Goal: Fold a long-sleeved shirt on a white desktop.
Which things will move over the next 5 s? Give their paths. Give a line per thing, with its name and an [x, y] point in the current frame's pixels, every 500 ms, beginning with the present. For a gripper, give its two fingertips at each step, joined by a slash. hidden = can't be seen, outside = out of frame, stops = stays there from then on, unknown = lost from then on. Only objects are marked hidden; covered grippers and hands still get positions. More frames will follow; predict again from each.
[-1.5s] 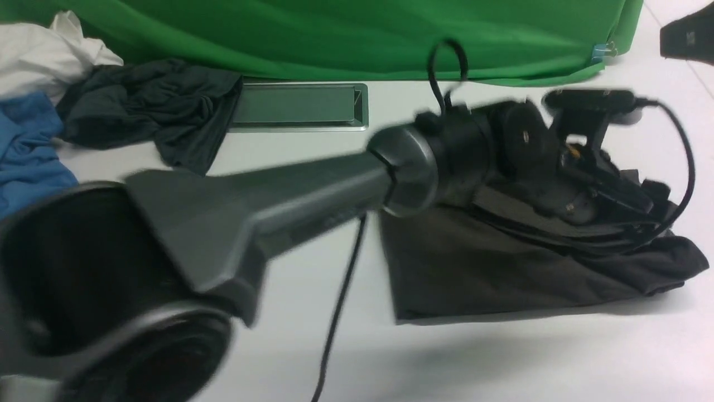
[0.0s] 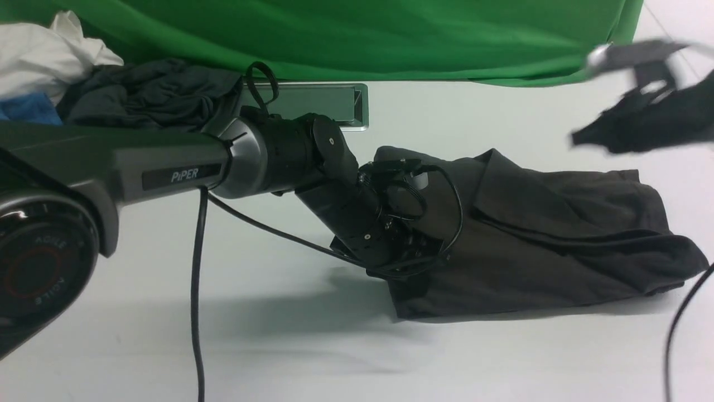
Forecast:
dark long-sleeved shirt: [531, 239] [531, 238] [531, 238] [525, 236] [455, 251] [393, 261] [382, 262] stops
robot's left gripper: [421, 292]/[422, 292] [419, 292]/[421, 292] [418, 292]/[420, 292] [411, 294]/[413, 294] [313, 299]/[315, 299] [243, 274]/[245, 273] [187, 160]/[207, 163] [149, 169]/[176, 180] outside outside outside
robot's right gripper: [592, 136]/[594, 136] [440, 191]/[441, 191] [623, 154]/[625, 153] [693, 34]/[698, 34] [543, 204]/[548, 202] [485, 206]/[492, 204] [516, 104]/[526, 101] [710, 137]/outside outside stops

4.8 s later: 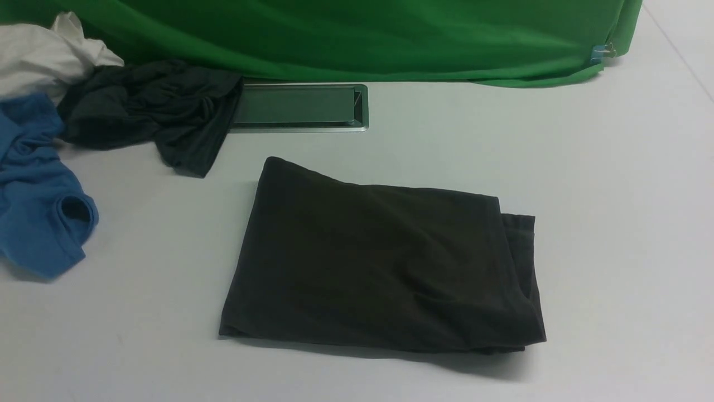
robot's left gripper: outside outside [8, 343]/[41, 343] [34, 343]/[65, 345] [34, 343]/[65, 345] [34, 343]/[65, 345] [34, 343]/[65, 345] [33, 342]/[64, 344] [33, 342]/[64, 344] [38, 342]/[60, 344] [48, 343]/[50, 343]

